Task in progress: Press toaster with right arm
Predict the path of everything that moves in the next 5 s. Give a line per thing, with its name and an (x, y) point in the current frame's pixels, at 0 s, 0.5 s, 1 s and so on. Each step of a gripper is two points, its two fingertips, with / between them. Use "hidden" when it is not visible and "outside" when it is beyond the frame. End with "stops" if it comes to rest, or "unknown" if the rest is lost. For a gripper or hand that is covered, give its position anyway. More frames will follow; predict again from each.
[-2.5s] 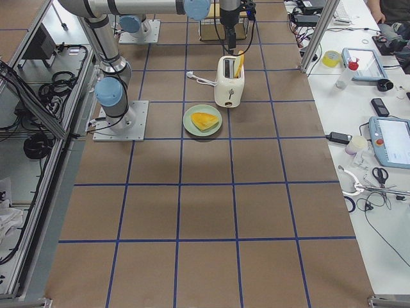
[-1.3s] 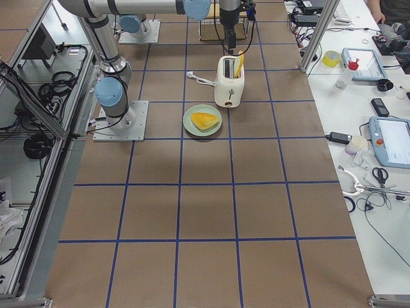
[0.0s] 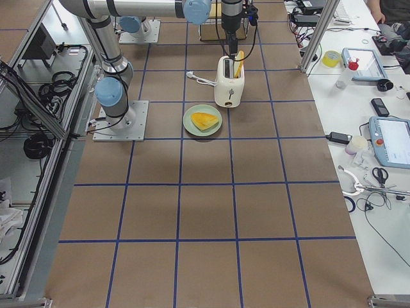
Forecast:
robot's right gripper: (229, 45)/(232, 59) (232, 60)/(238, 75) (237, 71)/(243, 87) (238, 83)/(240, 88) (235, 86)/(235, 86) (236, 90)/(236, 90) stops

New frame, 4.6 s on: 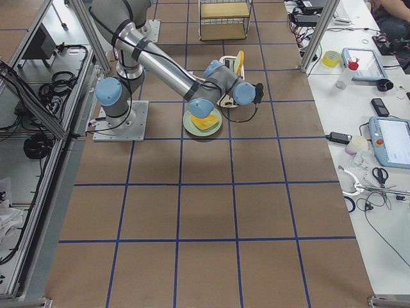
robot's right gripper: (236, 90)/(236, 90) (235, 89)/(235, 89) (232, 89)/(232, 89) (232, 90)/(232, 90) (230, 93)/(230, 93) (227, 97)/(227, 97) (226, 102)/(226, 102) (227, 102)/(227, 102) (232, 97)/(232, 97) (235, 92)/(235, 92) (234, 85)/(234, 90)

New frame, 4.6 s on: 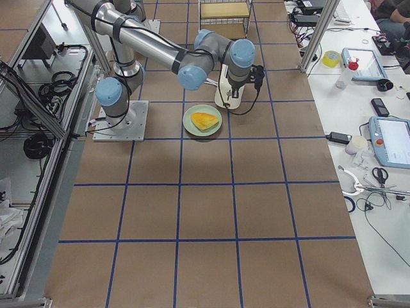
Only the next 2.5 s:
robot's right gripper: (235, 91)/(235, 91) (234, 83)/(234, 90) (231, 67)/(231, 83) (228, 49)/(226, 63) (224, 41)/(224, 54) (224, 41)/(225, 54)

